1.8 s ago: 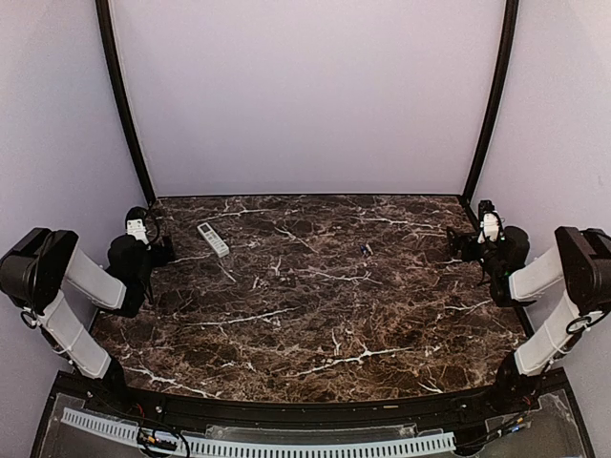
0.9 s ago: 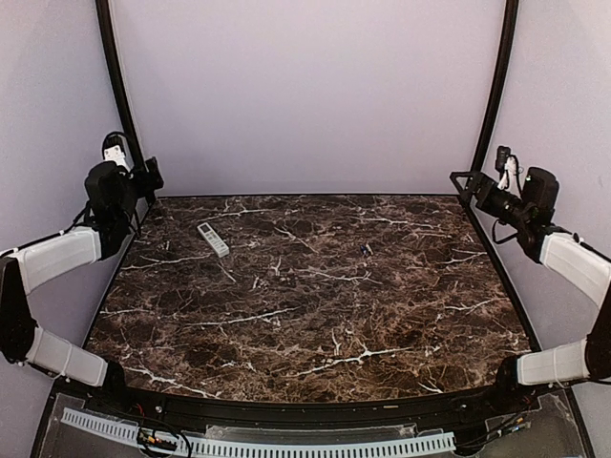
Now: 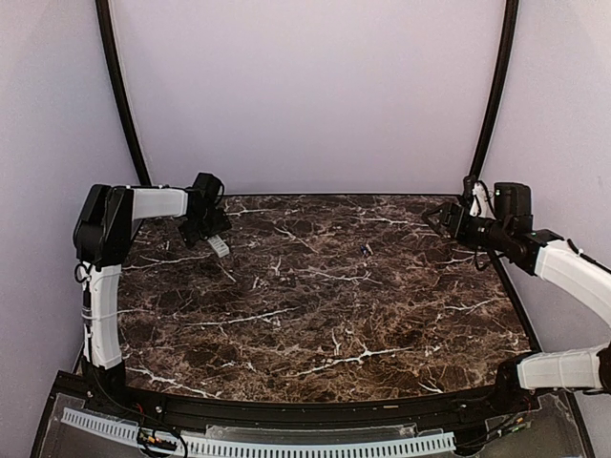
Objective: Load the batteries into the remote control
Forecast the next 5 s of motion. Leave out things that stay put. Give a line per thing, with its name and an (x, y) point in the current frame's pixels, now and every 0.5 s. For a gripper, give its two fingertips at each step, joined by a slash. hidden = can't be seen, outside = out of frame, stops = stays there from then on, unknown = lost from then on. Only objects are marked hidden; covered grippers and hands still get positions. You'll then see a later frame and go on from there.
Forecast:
white remote control: (213, 239) (214, 241) (225, 206) (273, 152) (312, 154) (323, 156) (307, 176) (314, 177) (305, 170) (292, 160) (287, 161)
white battery cover: hidden hidden hidden hidden hidden hidden (316, 206) (326, 203) (316, 197) (303, 188) (298, 189)
robot's left gripper: (195, 242)/(222, 228) (208, 241)/(216, 237) (215, 222)/(225, 217) (268, 120)/(275, 123) (312, 145)/(314, 158) (322, 146)/(324, 158) (304, 148)/(328, 164) (309, 165)/(320, 168) (310, 161)/(317, 162) (280, 141)/(283, 140) (276, 145)/(280, 144)
robot's right gripper: (423, 216)/(446, 226) (425, 218)/(449, 229) (423, 204)/(445, 211) (358, 166)/(363, 149) (314, 180)/(310, 159) (315, 184)/(313, 174) (304, 196)/(312, 185) (310, 199)/(321, 186) (311, 193)/(325, 177) (310, 230)/(335, 165) (308, 175)/(338, 114)

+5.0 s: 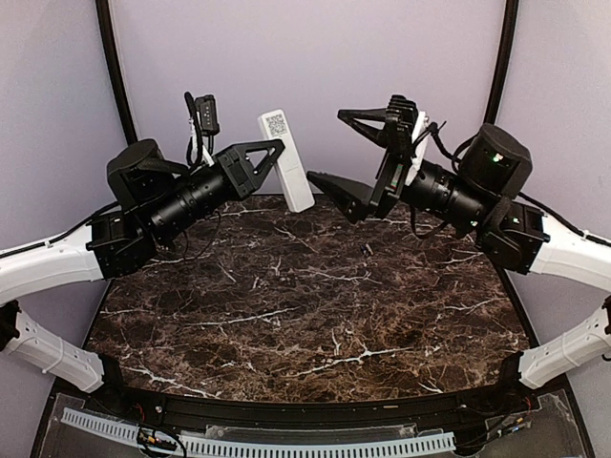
white remote control: (286, 161) (290, 157) (291, 158) (284, 164) (276, 169) (263, 164) stops
white battery cover: (298, 189) (303, 185) (306, 184) (302, 187) (297, 191) (283, 185) (284, 183) stops
robot's left gripper: (276, 146)/(280, 144) (279, 142)/(283, 140) (278, 145)/(282, 143) (274, 153)/(287, 147) (278, 155)/(282, 153) (259, 152)/(263, 147) (263, 157)/(265, 151) (267, 156)/(269, 150) (267, 156)/(269, 150) (269, 157)/(271, 150) (276, 165)/(277, 158)
robot's right gripper: (309, 173)/(339, 115) (283, 189)/(314, 161) (289, 192)/(303, 180) (286, 199)/(298, 183) (285, 210)/(303, 181) (291, 241)/(304, 181) (282, 210)/(289, 159) (281, 199)/(283, 164) (278, 192)/(278, 178) (285, 192)/(285, 180) (294, 201)/(294, 190)

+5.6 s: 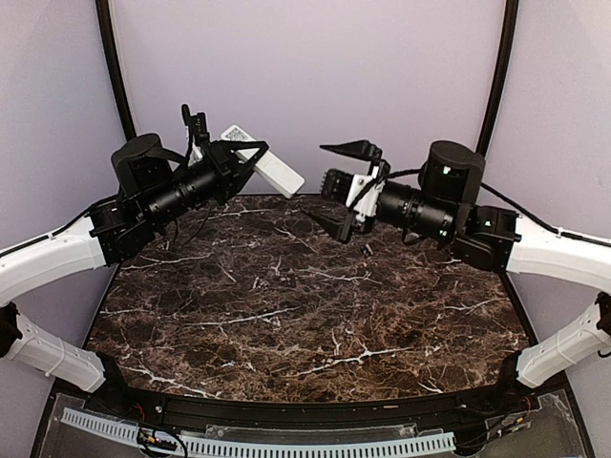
white remote control: (263, 161) (269, 134) (269, 121) (270, 119) (280, 129) (267, 120) (260, 127) (244, 152) (244, 179) (253, 190) (267, 224)
white battery cover: (284, 178) (293, 152) (296, 138) (298, 136) (310, 149) (311, 145) (281, 231) (235, 380) (229, 399) stops
robot's left gripper: (263, 152)/(265, 146) (270, 120)/(271, 116) (269, 104)/(269, 101) (271, 105)/(271, 102) (279, 113)/(279, 110) (269, 107)/(269, 104) (265, 105)/(265, 102) (243, 137)/(247, 135) (239, 169)/(244, 166) (259, 187)/(263, 184) (258, 187)/(264, 183)
robot's right gripper: (305, 208)/(323, 147) (319, 131)/(337, 119) (295, 134)/(303, 136) (288, 129)/(291, 131) (298, 142)/(299, 142) (316, 153)/(319, 150) (319, 152)/(319, 152) (342, 161)/(345, 160) (310, 201)/(329, 176) (256, 228)/(275, 195) (262, 217)/(271, 203)

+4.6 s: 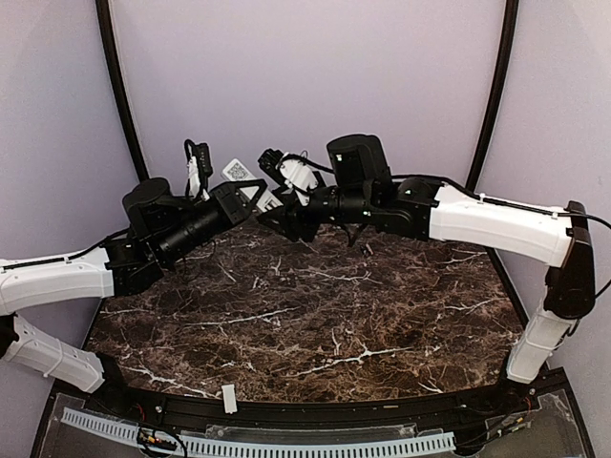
white remote control: (256, 192) (272, 236) (287, 280) (298, 311) (301, 321) (304, 325) stops
robot's left gripper: (259, 186)/(263, 184) (251, 191)/(267, 180) (182, 170)/(203, 157) (183, 179)/(208, 170) (186, 182)/(212, 174) (186, 184)/(212, 177) (219, 175)/(253, 175) (222, 181)/(255, 177) (217, 209)/(247, 199) (205, 226)/(237, 216) (198, 226)/(230, 216)
robot's right gripper: (259, 220)/(272, 198) (268, 229)/(276, 215) (311, 311)/(312, 297) (312, 324)/(313, 311) (315, 333)/(316, 319) (314, 341)/(316, 307) (295, 306)/(301, 268) (329, 235)/(352, 221) (370, 226)/(399, 220) (378, 225)/(404, 219) (367, 245)/(379, 242)

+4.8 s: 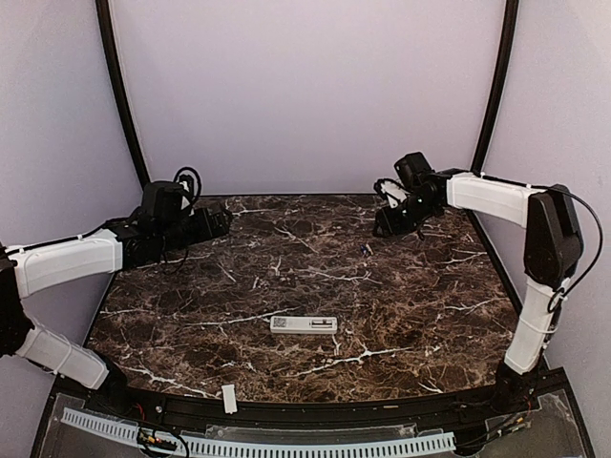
white remote control: (304, 325) (304, 325) (304, 325) (304, 325) (304, 325) (304, 325) (304, 325) (304, 325) (304, 325) (306, 328) (306, 339)
small blue battery: (363, 250) (363, 250) hidden hidden hidden hidden (338, 307) (347, 311) (348, 309) (349, 305) (355, 303)
robot's left gripper: (199, 226)/(231, 215) (197, 228)/(230, 219) (197, 230)/(230, 222) (197, 230)/(230, 222) (197, 229)/(230, 221) (198, 218)/(230, 217) (257, 260)/(274, 292) (280, 300)/(285, 331) (286, 312)/(289, 333) (292, 327)/(292, 339) (290, 334)/(289, 349)
robot's right gripper: (375, 234)/(389, 230) (359, 247)/(367, 244) (362, 253)/(369, 251) (362, 256)/(367, 254) (360, 255)/(362, 254) (342, 255)/(343, 254) (340, 306)/(341, 304) (355, 313)/(355, 311) (356, 309)/(356, 307) (357, 307)/(357, 305) (365, 305)/(365, 303)

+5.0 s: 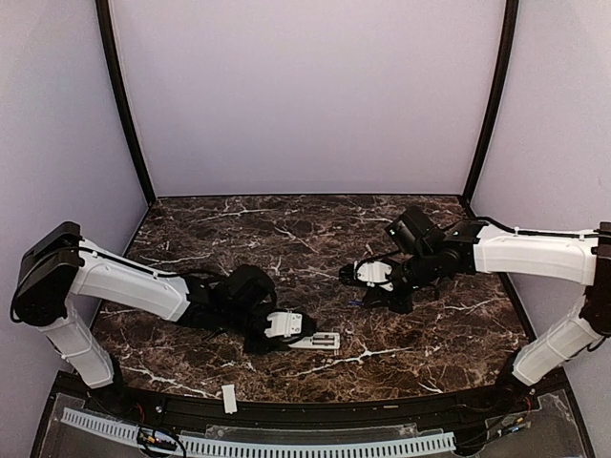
small blue battery: (356, 302) (356, 303) (353, 308) (349, 315) hidden hidden hidden hidden hidden hidden hidden
robot's left gripper: (290, 332)/(289, 347) (293, 335)/(291, 350) (294, 338)/(292, 362) (277, 317)/(287, 344) (236, 326)/(251, 337) (230, 320)/(246, 330) (230, 323)/(247, 333) stops
robot's right gripper: (365, 305)/(365, 303) (365, 306)/(365, 304) (362, 311)/(362, 309) (354, 320)/(354, 318) (338, 325)/(338, 323) (342, 335)/(342, 333) (339, 337)/(338, 335) (335, 339)/(334, 337) (334, 336)/(334, 334) (340, 335)/(340, 333) (340, 330)/(339, 328)

